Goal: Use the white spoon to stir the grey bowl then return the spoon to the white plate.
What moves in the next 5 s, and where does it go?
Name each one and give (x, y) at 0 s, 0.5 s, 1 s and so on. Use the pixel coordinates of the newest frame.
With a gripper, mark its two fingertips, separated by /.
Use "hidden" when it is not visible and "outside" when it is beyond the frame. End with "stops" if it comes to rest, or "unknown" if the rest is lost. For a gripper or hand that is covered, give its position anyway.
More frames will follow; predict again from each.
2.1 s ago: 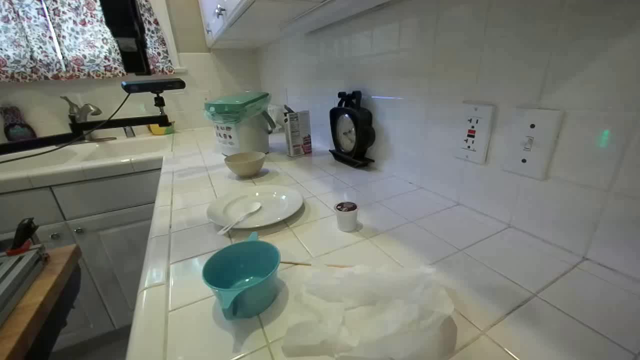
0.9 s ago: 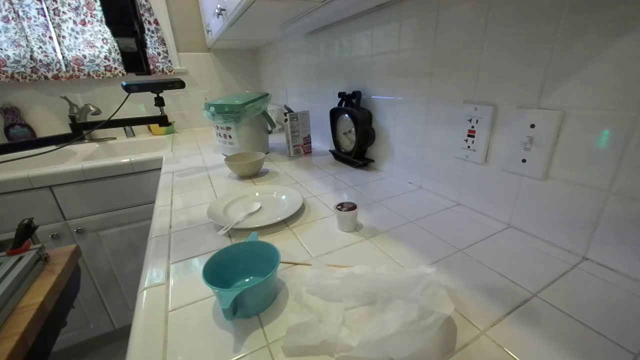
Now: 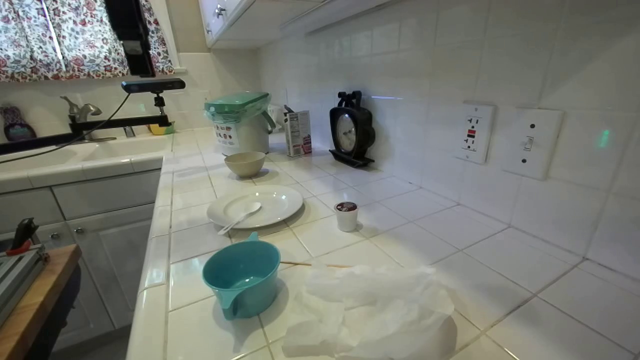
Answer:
gripper: (144, 75)/(149, 78) (196, 136)/(183, 129) (211, 169)/(184, 162) (215, 179)/(188, 171) (224, 184)/(194, 177) (238, 193)/(202, 187) (247, 203)/(208, 199) (254, 214)/(216, 213) (254, 218)/(227, 218) (250, 219)/(230, 219) (246, 218)/(237, 219)

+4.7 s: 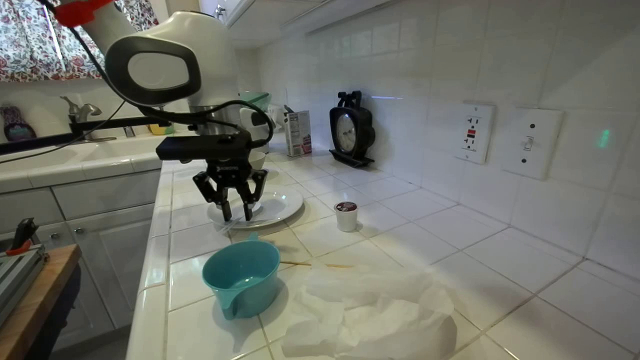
white plastic spoon: (242, 217) (244, 216) (247, 194) (249, 170) (239, 144) (236, 140) (239, 134) (242, 127) stops
gripper: (250, 219)/(230, 220) (245, 218)/(241, 219) (252, 211)/(248, 211) (256, 176)/(252, 177) (244, 144)/(239, 146) (241, 140)/(237, 142) (242, 137)/(238, 138) (246, 126)/(242, 127) (248, 122)/(245, 124) (249, 121)/(247, 122) (252, 125)/(250, 127)

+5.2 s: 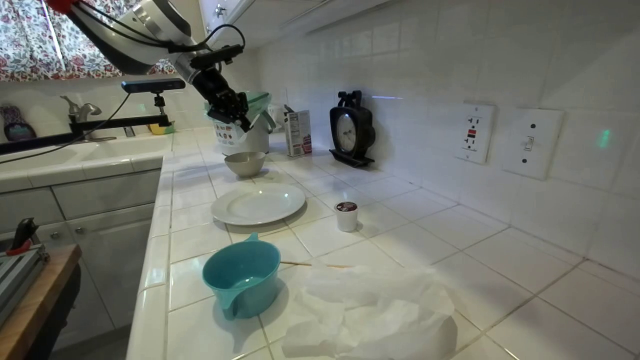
white plastic spoon: (248, 129) (251, 137) (252, 146) (254, 148) (254, 150) (253, 152) (251, 150) (258, 151) (257, 152) (252, 153) (261, 153)
gripper: (252, 128)/(250, 130) (256, 135)/(255, 136) (255, 142)/(254, 144) (257, 145)/(256, 147) (259, 147)/(259, 148) (256, 150)/(256, 152) (254, 149)/(254, 150) (263, 149)/(262, 150) (256, 151)/(256, 152) (254, 151)/(253, 152) (266, 151)/(265, 152)

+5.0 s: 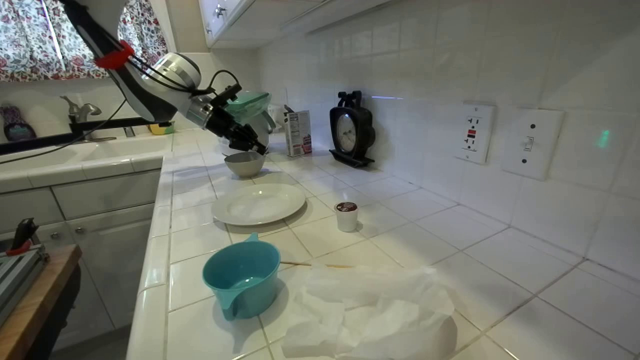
gripper: (266, 151)/(265, 152) (260, 152)/(259, 154) (255, 150)/(254, 151) (265, 150)/(264, 151) (263, 152)/(262, 153) (255, 148)/(254, 149) (263, 148)/(262, 149) (266, 152)/(265, 153) (253, 150)/(252, 152) (257, 147)/(256, 148) (266, 152)/(265, 153)

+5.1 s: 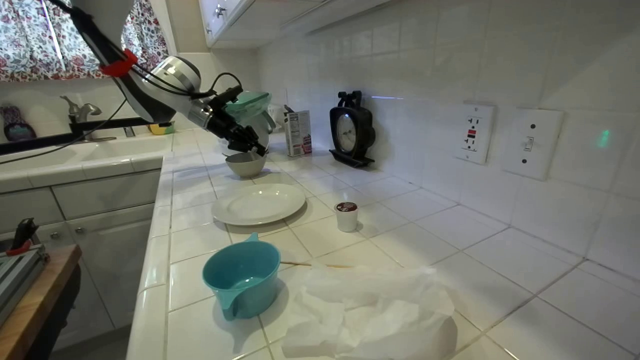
white plastic spoon: (261, 154) (254, 153) (251, 152) (253, 147) (256, 143) (257, 137) (256, 127) (251, 134) (254, 151) (257, 174) (254, 190)
gripper: (266, 152)/(265, 153) (258, 150)/(257, 151) (256, 149)/(254, 150) (262, 144)/(261, 145) (263, 133)/(262, 134) (261, 134)/(260, 135) (261, 125)/(259, 127) (255, 129)/(253, 131) (258, 148)/(255, 151) (262, 174)/(258, 176) (258, 189)/(254, 191)

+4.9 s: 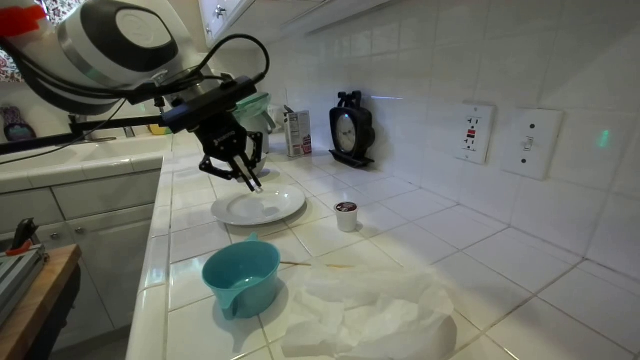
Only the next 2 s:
white plastic spoon: (255, 188) (252, 202) (250, 209) stops
gripper: (259, 186)/(255, 189) (254, 203)/(249, 206) (251, 212)/(247, 214) (258, 204)/(239, 215) (261, 170)/(224, 189)

